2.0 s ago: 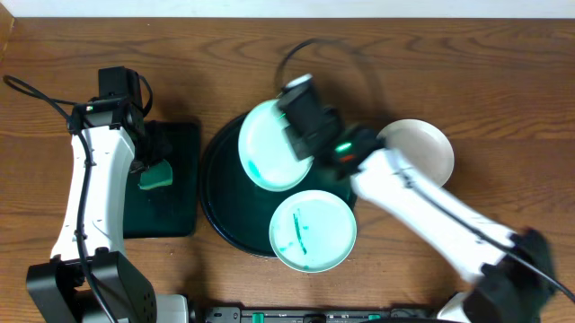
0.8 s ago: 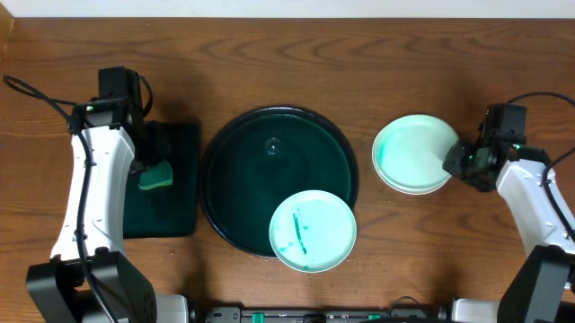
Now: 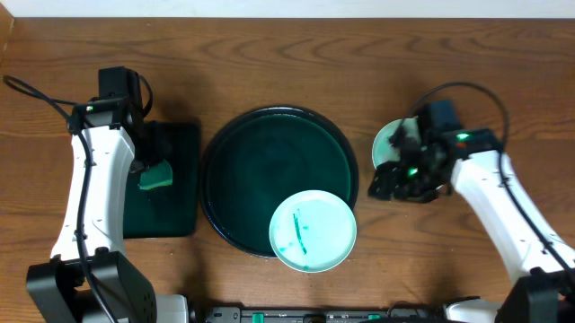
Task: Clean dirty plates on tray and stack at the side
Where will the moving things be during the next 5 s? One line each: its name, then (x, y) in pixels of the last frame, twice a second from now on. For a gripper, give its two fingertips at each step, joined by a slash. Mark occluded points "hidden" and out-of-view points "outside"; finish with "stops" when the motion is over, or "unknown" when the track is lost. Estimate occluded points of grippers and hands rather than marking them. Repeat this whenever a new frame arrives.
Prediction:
mint plate with green marks: (313, 231) (313, 231) (301, 202) (289, 174) (281, 166) (279, 171) (277, 174) stops
green sponge: (156, 170) (156, 170) (156, 170) (156, 170) (156, 170) (156, 170) (156, 170) (170, 164) (192, 159) (215, 154) (242, 166)
robot's left gripper: (148, 158)/(150, 157) (148, 158)/(150, 157) (148, 158)/(150, 157) (148, 157)/(150, 157) (148, 157)/(150, 156) (148, 156)/(150, 155) (148, 156)/(150, 155) (167, 152)/(168, 152) (195, 147)/(196, 147) (212, 144)/(214, 144) (250, 164)/(252, 164)
robot's right gripper: (367, 196)/(390, 198) (346, 217)/(362, 216) (348, 213)/(348, 213) (323, 146)/(323, 146) (317, 155)/(317, 155) (308, 160)/(321, 159) (310, 170)/(314, 169) stops

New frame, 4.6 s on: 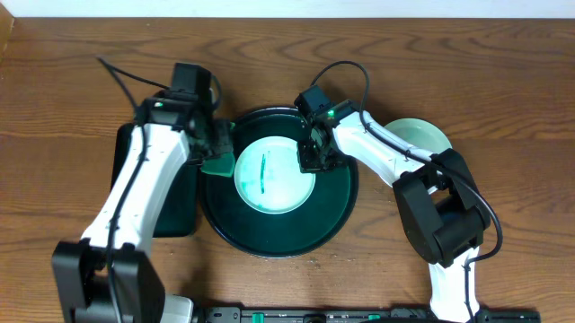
green sponge: (219, 153) (247, 169) (263, 175) (260, 169) (265, 172) (262, 168) (264, 167) (244, 156) (222, 151) (182, 153) (158, 172)
robot's left gripper: (219, 147)/(221, 146) (258, 168)/(260, 168) (276, 172)/(278, 172) (255, 165)/(257, 165) (267, 165)/(269, 165) (258, 165)/(259, 165) (262, 162)/(264, 161) (245, 154)/(246, 154) (216, 144)/(217, 143) (193, 144)/(194, 144) (156, 169)/(160, 168)

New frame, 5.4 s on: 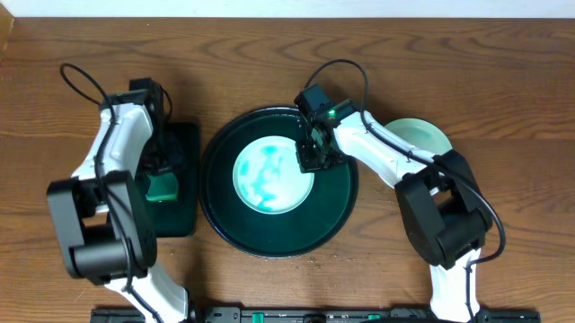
mint plate with green marks: (273, 175) (287, 155) (298, 142) (301, 139) (332, 133) (417, 122) (414, 140) (413, 155) stops
robot's left gripper: (143, 180)/(174, 172) (130, 145)/(165, 134) stops
robot's right gripper: (310, 166)/(310, 166) (327, 136)/(327, 136) (314, 133)/(314, 133) (322, 141)/(322, 141) (365, 117)/(365, 117) (463, 135)/(463, 135) (454, 163)/(456, 164) (448, 155)/(470, 166) (440, 156)/(495, 170) (461, 139)/(524, 146) (439, 164)/(495, 163)

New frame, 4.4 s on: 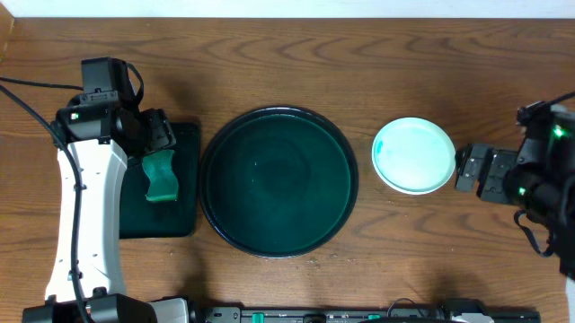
robot's left gripper: (132, 144)/(167, 133) (132, 144)/(167, 133) (132, 144)/(167, 133) (132, 144)/(167, 133) (132, 144)/(167, 133) (132, 144)/(167, 133) (127, 128)/(164, 116) (127, 154)/(166, 144) (139, 182)/(176, 175) (145, 188)/(181, 182) (146, 188)/(182, 182)
robot's right gripper: (458, 151)/(519, 161) (447, 154)/(505, 154) (422, 181)/(472, 177) (419, 184)/(468, 181) stops

